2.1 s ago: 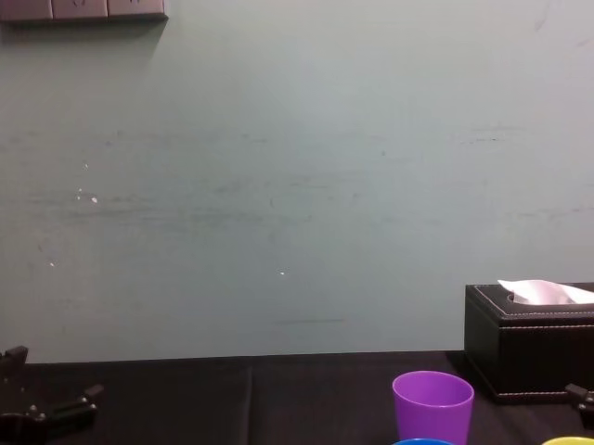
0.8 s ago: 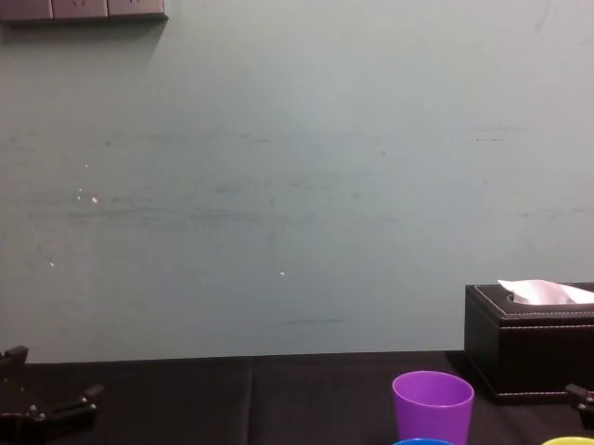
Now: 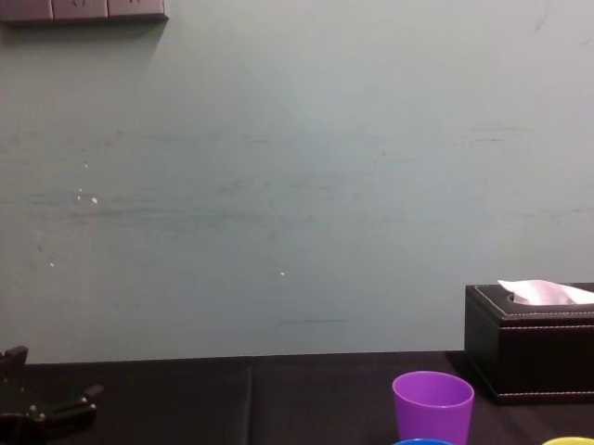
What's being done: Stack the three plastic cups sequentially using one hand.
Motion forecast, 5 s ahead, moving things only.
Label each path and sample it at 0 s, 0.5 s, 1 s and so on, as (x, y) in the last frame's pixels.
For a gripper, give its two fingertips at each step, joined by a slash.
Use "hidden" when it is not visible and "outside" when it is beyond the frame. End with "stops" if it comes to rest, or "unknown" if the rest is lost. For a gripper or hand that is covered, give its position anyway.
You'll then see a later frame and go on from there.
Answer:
yellow plastic cup: (571, 443) (571, 443) (571, 443) (571, 443) (571, 443) (570, 443) (569, 443) (564, 436) (537, 389) (510, 343) (469, 316)

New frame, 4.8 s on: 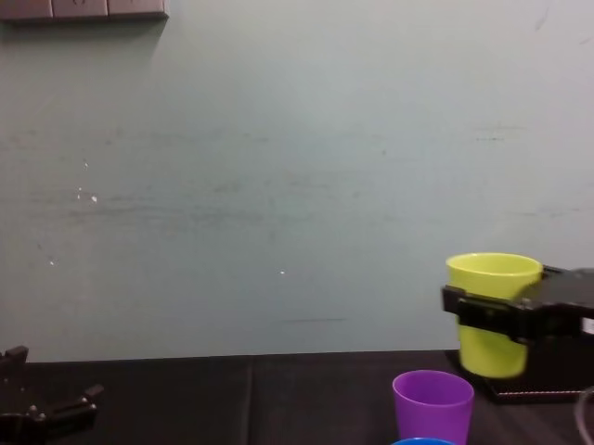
yellow plastic cup: (494, 315) (431, 318) (422, 331) (419, 344) (417, 360) (415, 375) (414, 382) (413, 394) (412, 406) stops
purple plastic cup: (432, 420) (432, 420) (427, 417) (418, 418) (413, 418) stops
right gripper: (447, 298)/(510, 273) (388, 302)/(443, 279) (381, 322)/(435, 297) (378, 334)/(433, 309) (375, 351)/(431, 326) (373, 367)/(429, 340) (372, 366)/(430, 339) (373, 357)/(434, 330) (374, 348)/(438, 320) outside outside

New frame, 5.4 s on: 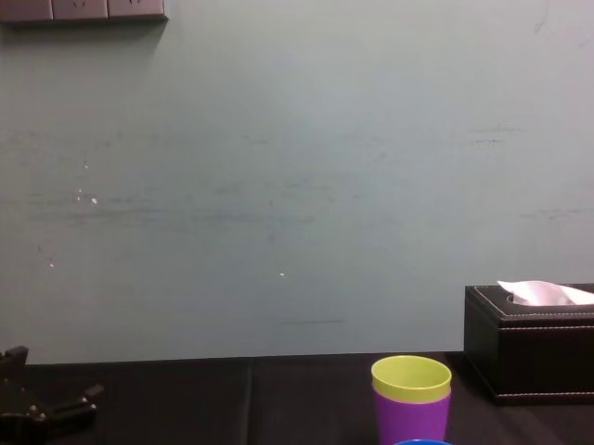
blue plastic cup: (423, 443) (423, 443) (423, 443) (423, 443) (423, 443) (423, 443) (426, 435) (433, 410) (430, 364) (421, 305) (419, 315)
right gripper: outside outside outside outside outside outside (375, 431)/(445, 425) (383, 395)/(449, 375) (383, 342)/(446, 318) (378, 278)/(438, 255) (377, 289)/(435, 264)

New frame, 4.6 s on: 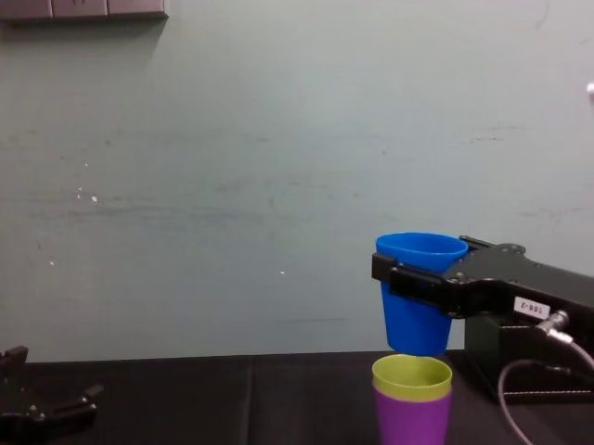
blue plastic cup: (420, 293) (419, 321) (422, 344) (420, 354) (417, 362) (413, 369) (412, 371) (416, 397) stops
right gripper: (377, 265)/(436, 243) (377, 295)/(434, 270) (380, 320)/(437, 294) (378, 329)/(434, 304) (374, 338)/(431, 313) (370, 347)/(427, 322) (368, 350)/(426, 324) (364, 353)/(424, 324) (382, 315)/(444, 288) (458, 335)/(527, 308) (520, 360)/(592, 331)

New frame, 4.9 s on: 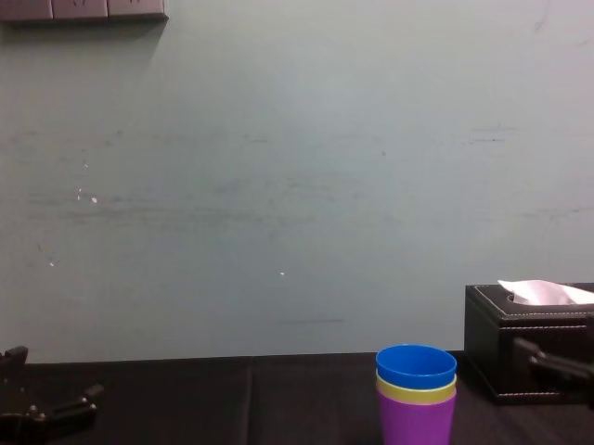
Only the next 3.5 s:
right gripper: (519, 351)/(592, 324) (526, 394)/(592, 363) (529, 410)/(592, 377) stops

